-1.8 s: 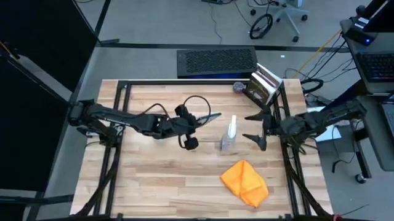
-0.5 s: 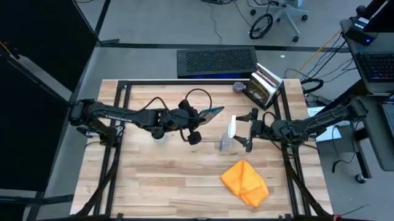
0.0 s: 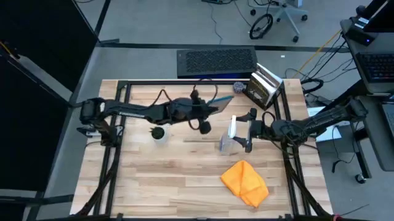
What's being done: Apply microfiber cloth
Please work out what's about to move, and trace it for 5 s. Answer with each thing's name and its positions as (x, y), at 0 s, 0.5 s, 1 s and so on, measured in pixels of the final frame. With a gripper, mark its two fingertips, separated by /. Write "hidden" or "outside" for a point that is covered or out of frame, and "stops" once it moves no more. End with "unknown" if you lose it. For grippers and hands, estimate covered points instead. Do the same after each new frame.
tablet with teal edge: (219, 106) (231, 108) (231, 108) (231, 108) (228, 104) (219, 93) (214, 92) (213, 99) (222, 128) (231, 158) (236, 176)
left gripper: (219, 109)/(217, 106) (235, 111)/(235, 108) (235, 111)/(235, 108) (235, 111)/(235, 108) (231, 107)/(230, 104) (220, 96)/(219, 93) (215, 96)/(214, 93) (214, 103)/(214, 99) (224, 132)/(224, 128) (234, 161)/(234, 158) (239, 178)/(239, 175)
right gripper: (232, 138)/(235, 119) (231, 139)/(235, 120) (232, 138)/(235, 121) (232, 138)/(235, 121) (234, 137)/(235, 120) (236, 136)/(237, 119) (240, 136)/(241, 119) (246, 136)/(247, 122) (247, 158)/(249, 144) (248, 181)/(252, 167) (249, 194)/(253, 181)

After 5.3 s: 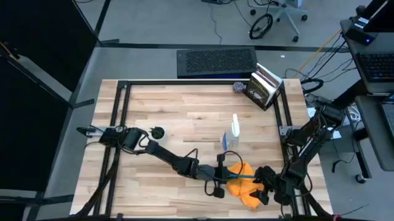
tablet with teal edge: (237, 177) (236, 174) (207, 174) (205, 174) (202, 175) (200, 175) stops
orange microfiber cloth: (245, 185) (245, 185) (244, 184) (244, 184) (244, 184) (244, 184) (244, 184) (244, 184) (244, 184) (242, 185) (224, 179)
left gripper: (238, 179)/(238, 176) (237, 176)/(238, 173) (207, 175)/(207, 172) (204, 174)/(204, 171) (201, 173)/(201, 170) (198, 173)/(198, 169) (196, 174)/(196, 168) (193, 175)/(194, 170) (190, 176)/(190, 172) stops
right gripper: (249, 195)/(252, 181) (249, 195)/(252, 181) (249, 193)/(252, 180) (248, 193)/(252, 180) (248, 193)/(251, 180) (247, 193)/(251, 180) (248, 194)/(251, 180) (249, 195)/(251, 179) (241, 190)/(245, 175) (241, 187)/(243, 180) (226, 180)/(227, 177)

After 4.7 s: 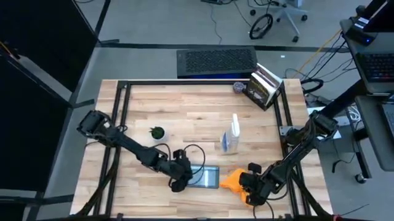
orange microfiber cloth: (241, 185) (212, 175) (204, 175) (219, 177) (206, 172) (209, 174) (212, 178) (202, 180) (211, 185) (214, 183) (203, 177)
right gripper: (241, 186)/(242, 182) (216, 176)/(217, 173) (209, 176)/(209, 173) (221, 178)/(221, 175) (209, 173)/(209, 170) (212, 175)/(212, 172) (214, 178)/(214, 175) (205, 179)/(205, 175) (213, 183)/(213, 180) (217, 182)/(218, 179) (209, 177)/(209, 174)

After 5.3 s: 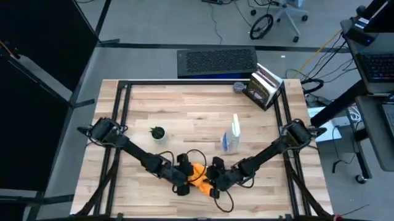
tablet with teal edge: (206, 177) (206, 177) (206, 177) (207, 177) (199, 180) (193, 180) (192, 181) (196, 180) (201, 179) stops
orange microfiber cloth: (202, 178) (217, 182) (225, 193) (222, 194) (214, 179) (204, 174) (206, 187) (213, 185) (216, 173) (202, 173) (222, 178)
left gripper: (193, 177)/(193, 175) (194, 177)/(195, 175) (198, 176)/(198, 174) (193, 170)/(194, 168) (192, 181)/(193, 179) (195, 180)/(195, 178) (192, 172)/(192, 169) (189, 169)/(189, 166) (188, 173)/(189, 171) (191, 177)/(192, 175) (192, 177)/(193, 175)
right gripper: (206, 178)/(206, 175) (220, 182)/(221, 179) (230, 191)/(231, 188) (224, 192)/(225, 188) (215, 179)/(216, 176) (209, 174)/(210, 171) (211, 184)/(211, 181) (217, 183)/(217, 180) (218, 173)/(219, 169) (206, 173)/(206, 169) (222, 178)/(222, 175)

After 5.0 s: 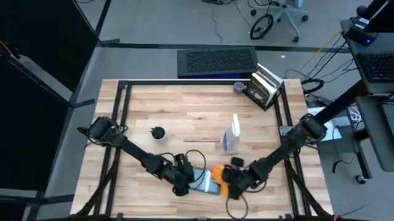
orange microfiber cloth: (222, 178) (219, 179) (217, 180) (214, 181) (218, 179) (222, 176) (233, 176) (238, 174) stops
left gripper: (192, 177)/(193, 175) (192, 177)/(193, 175) (192, 177)/(193, 175) (192, 177)/(193, 175) (193, 178)/(194, 175) (194, 178)/(195, 176) (194, 178)/(195, 176) (195, 178)/(195, 176) (195, 180)/(196, 177) (194, 180)/(195, 177) (184, 183)/(185, 176)
right gripper: (222, 178)/(222, 175) (221, 179)/(221, 176) (220, 180)/(221, 177) (219, 181)/(220, 178) (221, 179)/(222, 176) (223, 177)/(223, 174) (230, 177)/(231, 174) (238, 174)/(239, 171) (234, 180)/(237, 169) (229, 184)/(233, 170) (222, 191)/(225, 177)

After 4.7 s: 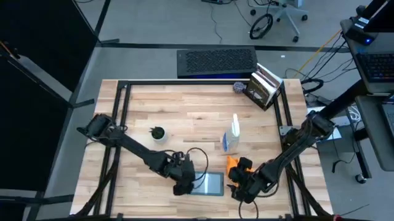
tablet with teal edge: (204, 184) (204, 184) (204, 184) (205, 184) (207, 183) (205, 182) (203, 179) (201, 175) (199, 172) stops
left gripper: (193, 179)/(193, 176) (178, 185)/(180, 176) (178, 186)/(179, 177) (185, 187)/(186, 178) (194, 188)/(195, 180) (191, 185)/(192, 180) (191, 181)/(191, 177) (192, 177)/(192, 174) (193, 174)/(193, 171) (193, 173)/(193, 170) (190, 173)/(190, 169)
right gripper: (227, 185)/(230, 173) (219, 195)/(222, 180) (217, 193)/(222, 179) (217, 193)/(222, 179) (215, 193)/(222, 178) (213, 190)/(222, 176) (211, 185)/(220, 174) (210, 180)/(217, 171) (208, 174)/(214, 168) (208, 177)/(214, 168) (222, 181)/(223, 168)

